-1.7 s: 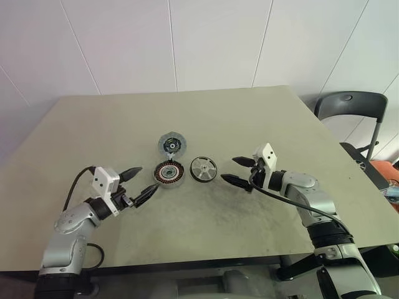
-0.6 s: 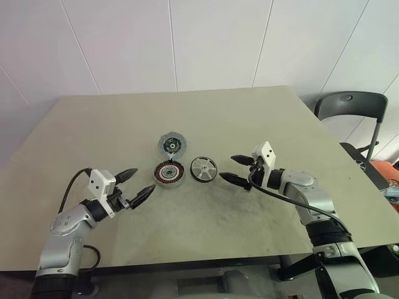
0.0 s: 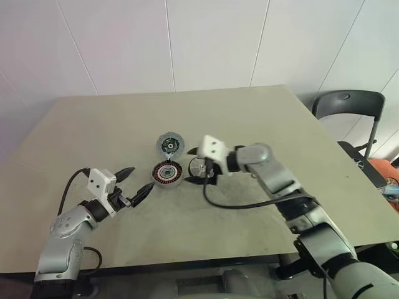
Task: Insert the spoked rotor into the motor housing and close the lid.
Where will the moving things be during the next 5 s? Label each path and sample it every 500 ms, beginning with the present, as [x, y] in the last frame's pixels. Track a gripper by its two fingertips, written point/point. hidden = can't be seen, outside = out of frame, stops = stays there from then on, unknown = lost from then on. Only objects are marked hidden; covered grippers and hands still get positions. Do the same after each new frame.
motor housing with copper coils: [167, 174] [167, 174] [167, 174] [168, 173] [169, 180] [181, 188] [188, 194] [182, 192] [177, 192] stops
gray lid with circuit board: [170, 145] [170, 145] [173, 145] [180, 146] [183, 151] [192, 157] [199, 161] [202, 166] [205, 172] stops
spoked rotor: [201, 169] [201, 169] [201, 170] [201, 170] [204, 171] [217, 175] [227, 178] [228, 178] [230, 178] [229, 177] [227, 176]
left gripper: [135, 168]/[155, 183] [131, 169]/[151, 183] [128, 169]/[149, 182] [128, 169]/[149, 182] [127, 169]/[148, 182] [127, 170]/[148, 183] [127, 171]/[149, 183] [130, 170]/[150, 182] [135, 168]/[154, 181] [139, 166]/[158, 179] [142, 166]/[161, 180]
right gripper: [186, 153]/[184, 179] [183, 158]/[186, 183] [181, 162]/[188, 184] [181, 162]/[191, 184] [183, 167]/[196, 188] [193, 173]/[207, 192] [201, 178]/[214, 195] [202, 172]/[209, 185] [217, 155]/[218, 167] [250, 157]/[244, 165] [263, 172]/[255, 178]

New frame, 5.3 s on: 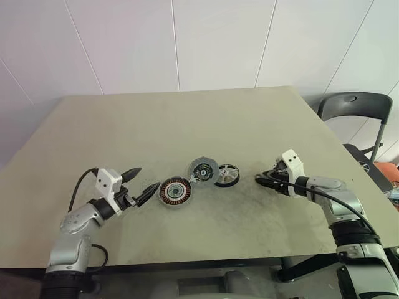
small metal ring: [258, 178] [256, 178] [234, 140] [171, 169] [173, 182] [174, 189] stops
left gripper: [142, 168]/[160, 182] [140, 168]/[158, 182] [133, 166]/[152, 179] [129, 165]/[148, 179] [129, 166]/[148, 180] [129, 165]/[148, 180] [128, 165]/[148, 180] [129, 166]/[148, 180] stops
right gripper: [261, 173]/[254, 179] [255, 175]/[253, 178] [232, 137]/[231, 140] [170, 166]/[168, 171] [172, 178]/[170, 183] [173, 186]/[171, 190] stops

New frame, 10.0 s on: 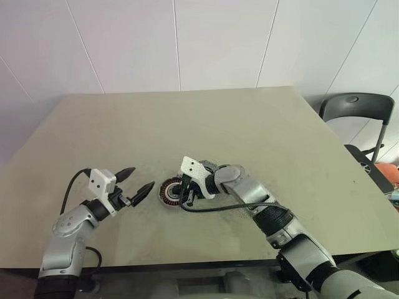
spoked rotor: [226, 178] [226, 178] [226, 178] [225, 178] [224, 179] [210, 166] [172, 161] [169, 187] [170, 184] [170, 186] [169, 189]
left gripper: [136, 168]/[155, 181] [138, 172]/[156, 186] [140, 173]/[158, 188] [139, 171]/[157, 186] [138, 171]/[156, 186] [138, 171]/[156, 186] [138, 171]/[156, 186] [136, 174]/[153, 189] [135, 173]/[153, 188] [128, 177]/[146, 191] [122, 181]/[140, 196]
right gripper: [173, 189]/[171, 192] [213, 169]/[213, 171] [248, 158]/[248, 160] [234, 176]/[235, 179] [228, 181]/[229, 183] [216, 168]/[217, 170] [179, 163]/[180, 165] [175, 186]/[176, 189] [176, 184]/[178, 186] [176, 185]/[177, 187] [175, 188]/[176, 191]

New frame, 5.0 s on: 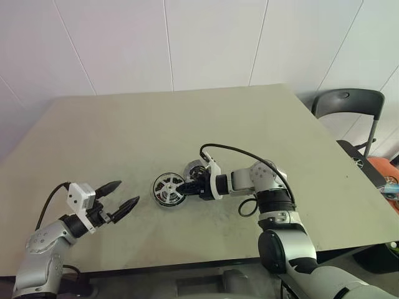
gray lid with circuit board: [198, 174] [198, 174] [196, 174] [197, 174] [198, 174] [201, 174] [201, 174] [201, 174] [200, 174] [201, 174] [205, 181]
left gripper: [122, 181]/[140, 196] [123, 181]/[141, 196] [126, 178]/[144, 192] [125, 180]/[143, 194] [124, 183]/[142, 198] [125, 191]/[142, 206] [131, 189]/[146, 205] [135, 183]/[150, 200] [138, 176]/[153, 193] [140, 172]/[157, 189] [139, 172]/[156, 189]
right gripper: [175, 188]/[176, 191] [173, 185]/[176, 189] [185, 191]/[186, 194] [168, 180]/[169, 183] [167, 183]/[168, 185] [221, 141]/[221, 143] [211, 166]/[213, 169] [198, 167]/[200, 171] [191, 178]/[187, 196] [187, 182]/[185, 204] [186, 183]/[186, 203]

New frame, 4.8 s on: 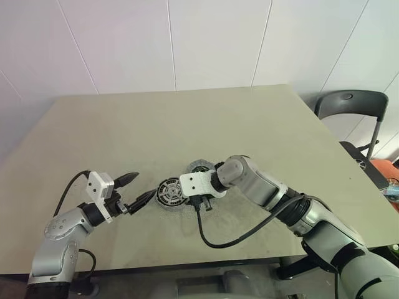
motor housing with copper coils: [173, 194] [178, 188] [178, 191] [175, 195] [176, 195] [176, 195] [175, 196] [176, 196] [179, 201] [182, 204] [184, 206]
gray lid with circuit board: [201, 174] [210, 191] [209, 186] [206, 178] [206, 177] [206, 177] [204, 174] [194, 172] [191, 177] [187, 181] [187, 184]
spoked rotor: [173, 192] [178, 187] [178, 190] [175, 194] [176, 194] [176, 194] [175, 194] [176, 194] [179, 201] [182, 203] [184, 204]
right gripper: [186, 184]/[186, 204] [186, 183]/[188, 202] [189, 182]/[192, 202] [187, 176]/[189, 194] [199, 149]/[191, 158] [204, 165]/[202, 170] [206, 171]/[208, 174] [198, 169]/[198, 173] [193, 174]/[194, 178] [190, 174]/[190, 185] [189, 177]/[189, 191]

